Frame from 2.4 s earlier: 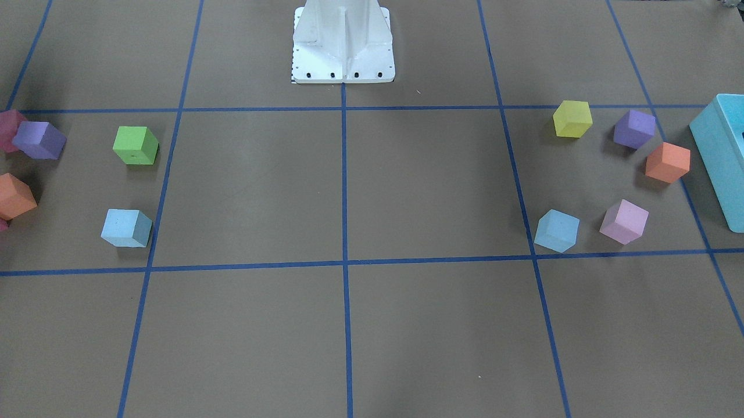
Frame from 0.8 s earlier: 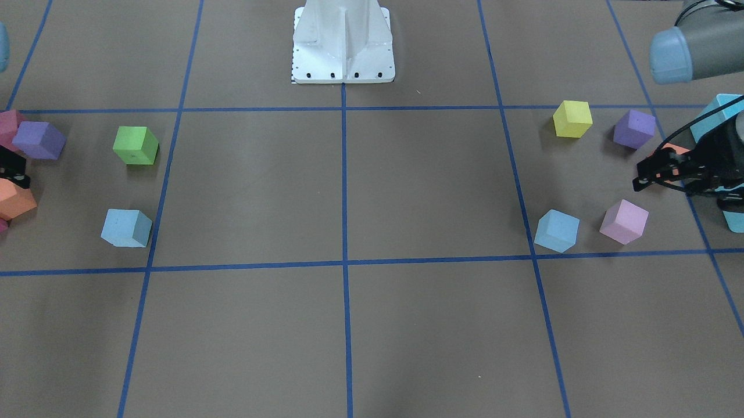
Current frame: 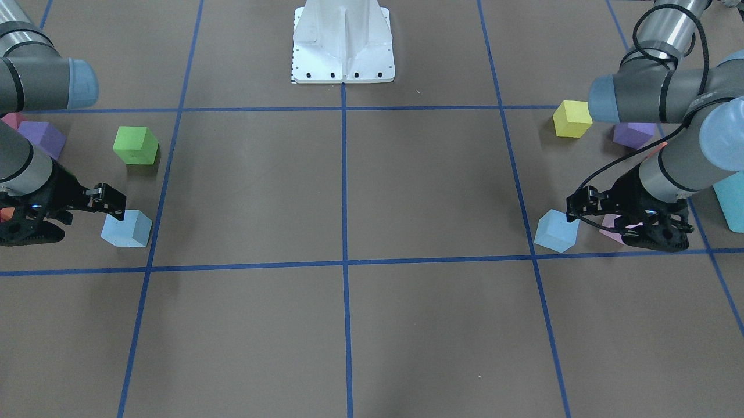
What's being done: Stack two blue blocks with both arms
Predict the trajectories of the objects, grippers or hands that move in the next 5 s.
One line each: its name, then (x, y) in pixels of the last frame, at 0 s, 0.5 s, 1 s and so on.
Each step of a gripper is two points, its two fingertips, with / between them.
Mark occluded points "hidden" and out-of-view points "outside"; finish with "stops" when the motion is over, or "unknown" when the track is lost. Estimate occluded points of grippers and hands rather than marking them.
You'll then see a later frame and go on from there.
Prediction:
light blue block: (127, 228) (127, 228) (127, 228) (127, 228) (125, 228) (121, 229) (131, 230) (148, 229) (167, 223) (183, 217) (184, 218)
light blue block: (557, 231) (557, 231) (557, 231) (557, 231) (557, 231) (556, 232) (554, 232) (551, 231) (545, 229) (538, 226) (530, 224)
robot's left gripper: (615, 225)/(571, 217) (602, 234)/(558, 225) (594, 241)/(552, 232) (591, 240)/(550, 231) (589, 239)/(548, 230) (583, 235)/(542, 226) (578, 233)/(538, 223) (571, 233)/(534, 224) (559, 230)/(535, 224) (552, 228)/(527, 224) (542, 225)/(517, 222)
robot's right gripper: (122, 216)/(74, 220) (137, 230)/(91, 233) (142, 231)/(96, 233) (143, 229)/(98, 231) (141, 232)/(99, 235) (141, 234)/(103, 237) (149, 233)/(115, 236) (175, 237)/(140, 240) (235, 229)/(200, 231) (269, 219)/(235, 221) (252, 217)/(216, 223)

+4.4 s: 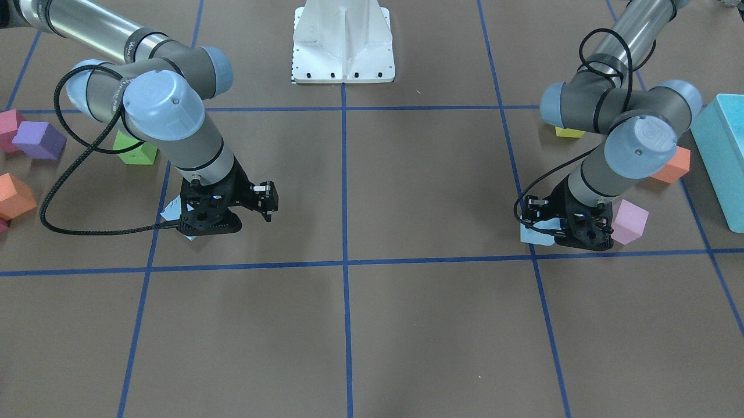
light blue block: (183, 217) (184, 218) (188, 219) (189, 219) (189, 219) (189, 219) (189, 219) (189, 219) (189, 219) (191, 220) (198, 222)
robot's right gripper: (268, 219)/(233, 222) (259, 217)/(224, 222) (215, 216)/(173, 232) (205, 216)/(164, 235) (218, 207)/(179, 228) (210, 210)/(172, 233) (206, 211)/(169, 236) (206, 209)/(170, 233) (204, 207)/(171, 229) (201, 204)/(171, 225) (199, 209)/(177, 224)

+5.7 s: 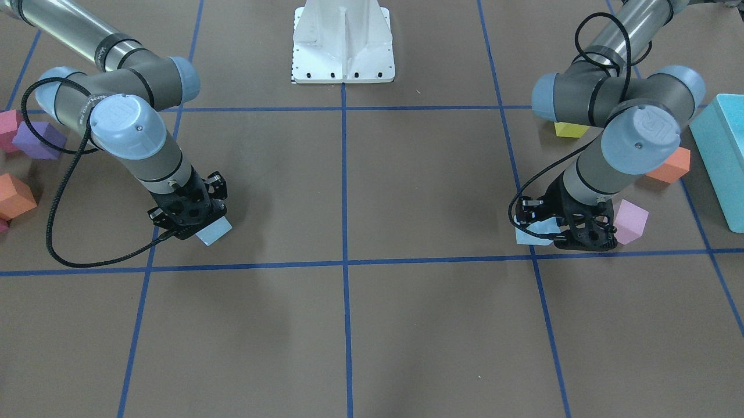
light blue block: (209, 224) (260, 217) (301, 212) (337, 208) (345, 206) stops
light blue block: (535, 226) (536, 226) (537, 226) (537, 226) (537, 226) (537, 226) (534, 227) (515, 228) (495, 229) (450, 223) (393, 214)
robot's left gripper: (549, 227)/(523, 225) (550, 227)/(525, 225) (551, 227)/(525, 225) (551, 227)/(525, 226) (551, 228)/(525, 226) (551, 228)/(525, 226) (551, 228)/(525, 226) (549, 228)/(523, 226) (524, 227)/(496, 228) (440, 219)/(412, 222) (391, 215)/(364, 216)
robot's right gripper: (216, 212)/(193, 227) (269, 208)/(243, 216) (321, 202)/(295, 205) (350, 202)/(324, 204) (356, 199)/(332, 200) (359, 200)/(335, 202) (363, 200)/(330, 202) (366, 198)/(325, 202) (327, 204)/(281, 209) (274, 224)/(225, 231) (262, 230)/(213, 236)

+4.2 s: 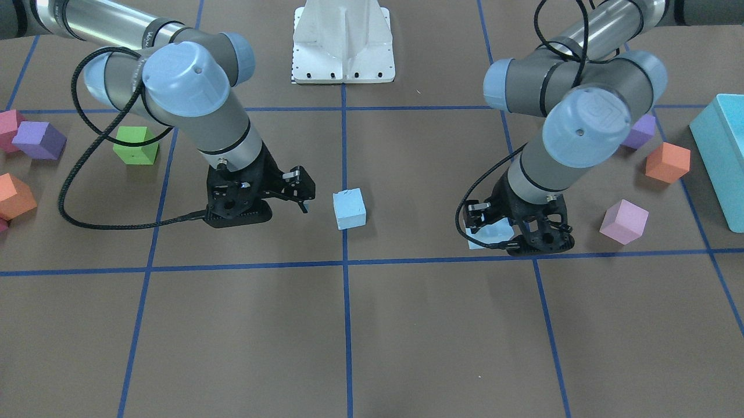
light blue block: (489, 230) (432, 220) (375, 211) (360, 206) (356, 203) stops
robot's left gripper: (502, 226)/(475, 228) (418, 217)/(390, 219) (385, 214)/(358, 216) (374, 208)/(348, 209) (370, 203)/(344, 204) (367, 198)/(341, 199) (367, 196)/(338, 197) (372, 193)/(328, 194) (384, 201)/(338, 200) (469, 216)/(419, 209) (649, 214)/(590, 199)
robot's right gripper: (306, 210)/(259, 216) (267, 227)/(219, 234) (260, 230)/(211, 237) (254, 234)/(204, 240) (252, 234)/(202, 241) (249, 235)/(199, 241) (247, 236)/(197, 242) (246, 236)/(196, 242) (219, 238)/(167, 249) (139, 234)/(85, 242) (34, 200)/outside

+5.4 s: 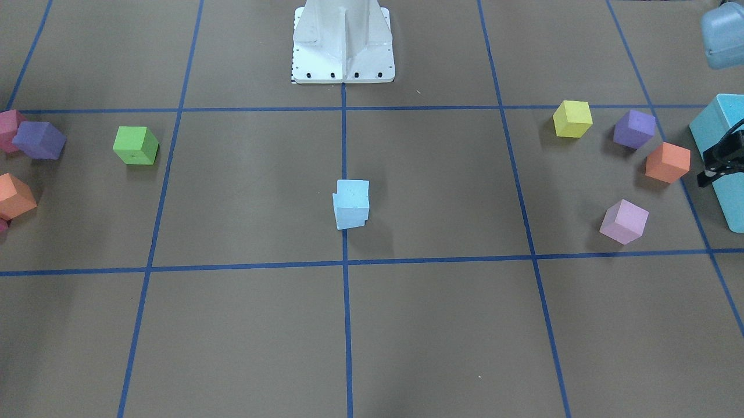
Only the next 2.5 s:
robot's left gripper: outside/(698, 185) outside outside outside outside outside

